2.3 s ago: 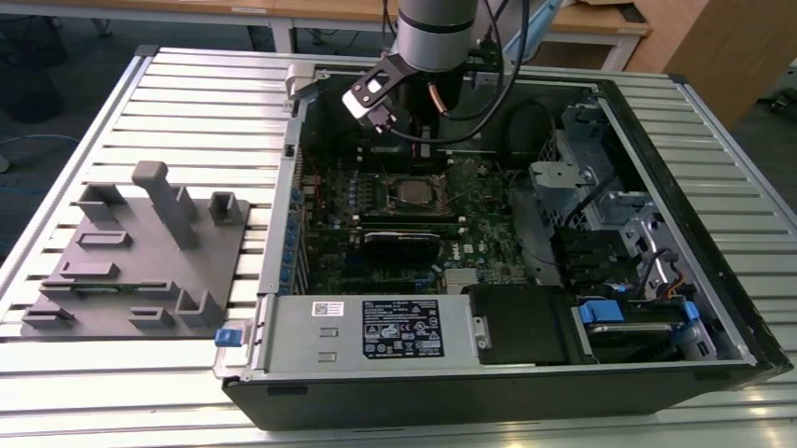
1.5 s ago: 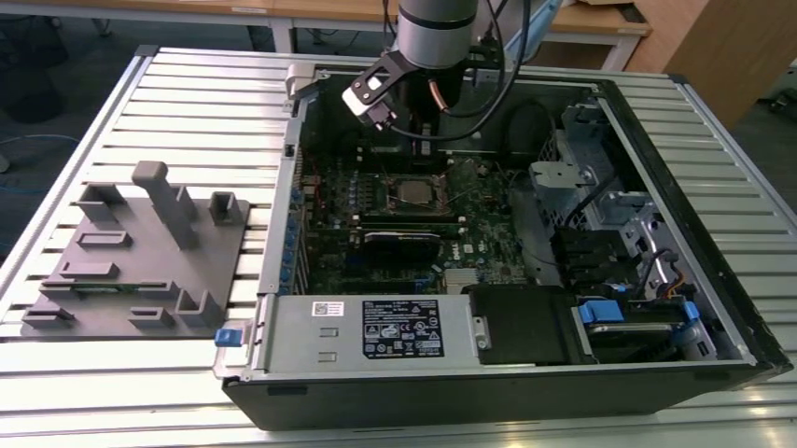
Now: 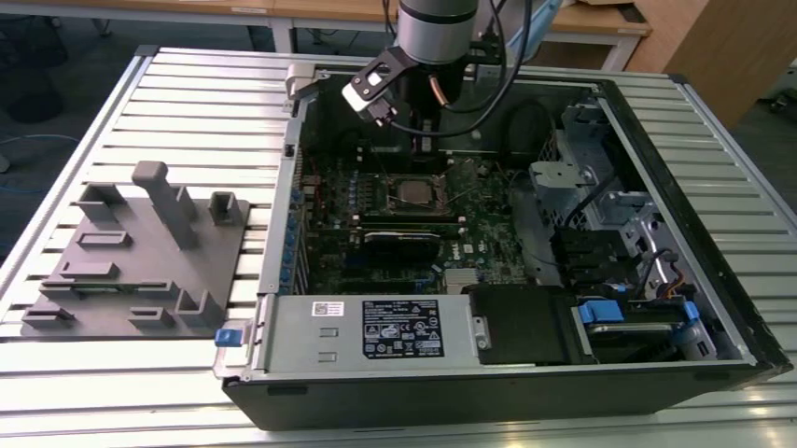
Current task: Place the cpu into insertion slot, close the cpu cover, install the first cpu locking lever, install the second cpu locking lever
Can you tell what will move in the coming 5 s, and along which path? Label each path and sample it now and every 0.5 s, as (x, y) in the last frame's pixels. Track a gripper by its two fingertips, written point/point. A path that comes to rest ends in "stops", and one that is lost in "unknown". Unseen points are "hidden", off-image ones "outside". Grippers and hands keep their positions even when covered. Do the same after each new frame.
gripper: (418, 177)/(418, 177) (418, 176)/(418, 176) (418, 176)/(418, 175) (419, 175)/(419, 175) (419, 174)/(419, 174) (419, 174)/(419, 174) (419, 174)/(419, 174) (421, 174)/(421, 174) (425, 174)/(425, 174) (431, 174)/(431, 174) (436, 174)/(436, 174)

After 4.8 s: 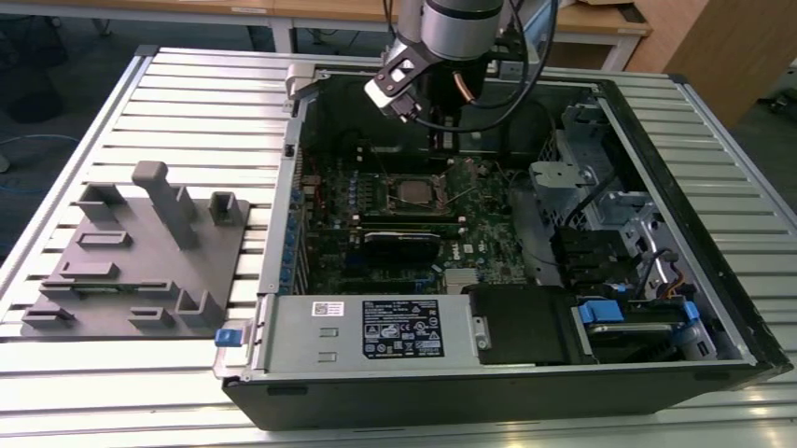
gripper: (435, 174)/(435, 174) (436, 174)/(436, 174) (436, 173)/(436, 173) (436, 173)/(436, 173) (439, 173)/(439, 173) (442, 173)/(442, 173) (445, 173)/(445, 173) (447, 173)/(447, 173) stops

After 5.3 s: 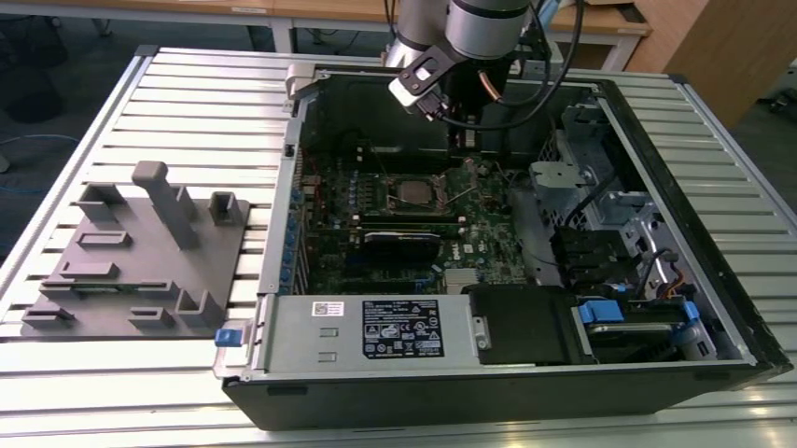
gripper: (452, 173)/(452, 173) (452, 173)/(452, 173) (455, 173)/(455, 173) (459, 173)/(459, 173) (459, 173)/(459, 173) (459, 173)/(459, 173) (461, 173)/(461, 173) (465, 173)/(465, 173) (469, 173)/(469, 173) (475, 173)/(475, 172) (481, 172)/(481, 172)

